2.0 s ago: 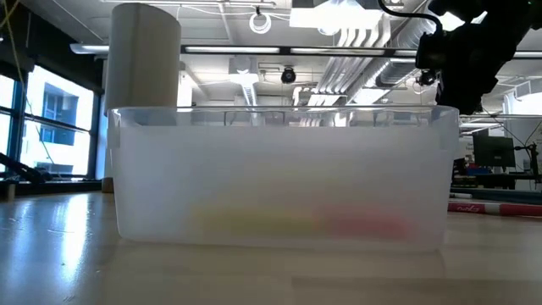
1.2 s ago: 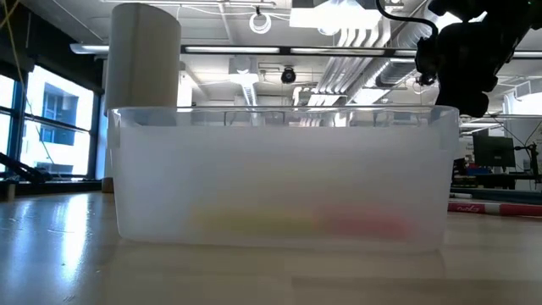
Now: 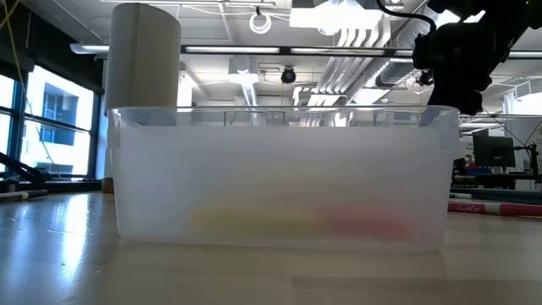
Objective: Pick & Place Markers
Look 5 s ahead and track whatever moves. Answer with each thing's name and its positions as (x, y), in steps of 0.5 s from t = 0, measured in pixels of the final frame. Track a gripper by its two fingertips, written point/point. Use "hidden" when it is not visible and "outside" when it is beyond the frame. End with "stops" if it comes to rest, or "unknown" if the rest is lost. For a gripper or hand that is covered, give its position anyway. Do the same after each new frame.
white marker with black cap: (19, 196) (31, 197) (55, 198) (78, 199) (99, 200) (120, 201) (140, 202) hidden hidden hidden hidden
robot's left gripper: outside outside (131, 63)/(134, 62) (284, 85)/(285, 84) (278, 141)/(278, 140) (268, 145)/(266, 144) (268, 129)/(263, 127) (242, 75)/(242, 74) (202, 83)/(202, 83) (193, 73)/(193, 73) (192, 70)/(192, 70)
robot's right gripper: (422, 126)/(422, 126) (421, 126)/(421, 126) (421, 124)/(421, 124) (422, 124)/(422, 124) (423, 124)/(423, 124) (417, 124)/(417, 124) (413, 124)/(413, 124) (373, 98)/(373, 98) (353, 130)/(356, 130) (357, 177)/(369, 176) (364, 197)/(373, 196)

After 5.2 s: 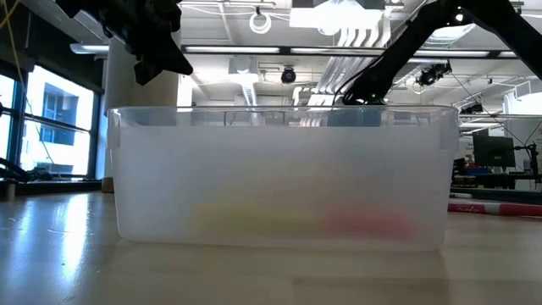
red marker: (495, 208) (495, 208) (495, 208) (495, 208) (495, 208) (495, 208) (495, 208) (495, 208) (495, 208) (494, 209) (486, 196)
robot's right gripper: (368, 203)/(373, 203) (352, 151)/(355, 152) (287, 117)/(289, 117) (283, 157)/(284, 157) (283, 169)/(285, 169) (307, 129)/(307, 130) (413, 67)/(414, 67) (524, 119)/(524, 119) outside (519, 205)/(522, 205) (520, 231)/(520, 230)

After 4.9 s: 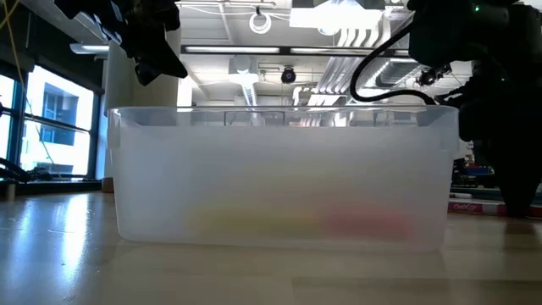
red marker: (493, 209) (457, 145) (366, 83) hidden hidden hidden hidden hidden hidden hidden hidden
robot's left gripper: (187, 73)/(187, 73) (187, 74)/(187, 74) (190, 72)/(190, 72) (188, 73)/(188, 73) (190, 79)/(188, 68) (147, 59)/(128, 51) outside outside outside outside outside
robot's right gripper: (524, 236)/(525, 234) (474, 153)/(475, 154) (333, 102)/(333, 103) (305, 174)/(306, 174) (315, 135)/(316, 135) (423, 101)/(423, 101) (461, 120)/(461, 120) (451, 116)/(451, 116) stops

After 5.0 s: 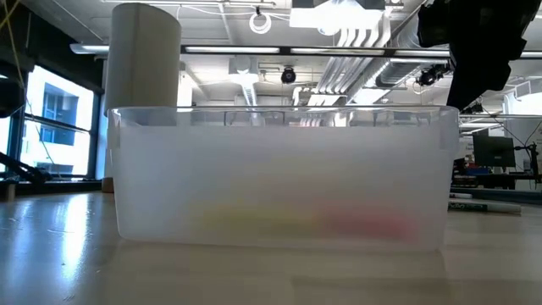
teal marker: hidden hidden hidden hidden (260, 56) (280, 146) (289, 220) (290, 225) stops
robot's left gripper: outside outside outside outside (242, 66)/(239, 64) (272, 134)/(265, 132) (275, 107)/(263, 102) (183, 97)/(182, 96) (136, 100)/(136, 100) (153, 88)/(153, 88) (155, 89)/(155, 89)
robot's right gripper: (449, 115)/(449, 115) (447, 114)/(447, 114) (447, 113)/(447, 113) (448, 111)/(448, 111) (486, 101)/(486, 101) (513, 104)/(513, 104) (510, 103)/(510, 103) (465, 104)/(465, 104) (398, 140)/(398, 140) (393, 151)/(393, 151) (394, 167)/(395, 167)

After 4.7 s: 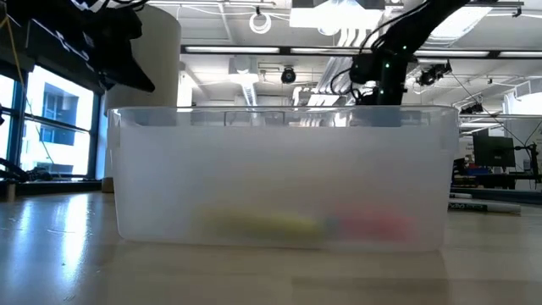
robot's left gripper: (155, 88)/(155, 88) (155, 90)/(155, 90) (155, 91)/(155, 91) (155, 91)/(155, 91) (155, 91)/(155, 91) (155, 91)/(155, 91) (155, 91)/(155, 91) (153, 92)/(153, 92) (144, 99)/(144, 99) (147, 97)/(147, 97) (149, 95)/(149, 95)
robot's right gripper: (382, 148)/(382, 148) (402, 170)/(409, 168) (423, 183)/(430, 181) (423, 185)/(429, 183) (424, 185)/(431, 184) (428, 188)/(434, 187) (430, 187)/(437, 186) (418, 174)/(419, 174) (404, 176)/(404, 176) (436, 170)/(436, 170) (457, 181)/(457, 181)

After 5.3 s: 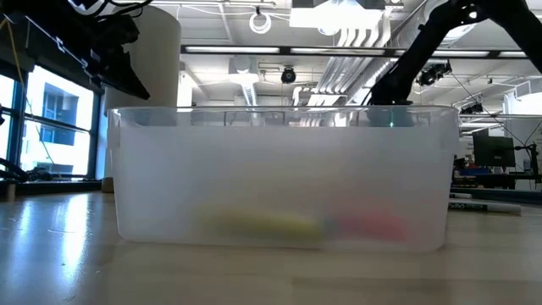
robot's right gripper: (449, 188)/(449, 188) (445, 198)/(445, 198) (429, 171)/(429, 171) (441, 186)/(449, 183) (449, 197)/(457, 192) (457, 197)/(461, 195) (454, 165)/(454, 165) (443, 185)/(443, 185) (470, 203)/(470, 203) (475, 195)/(492, 194) (465, 191)/(482, 190)

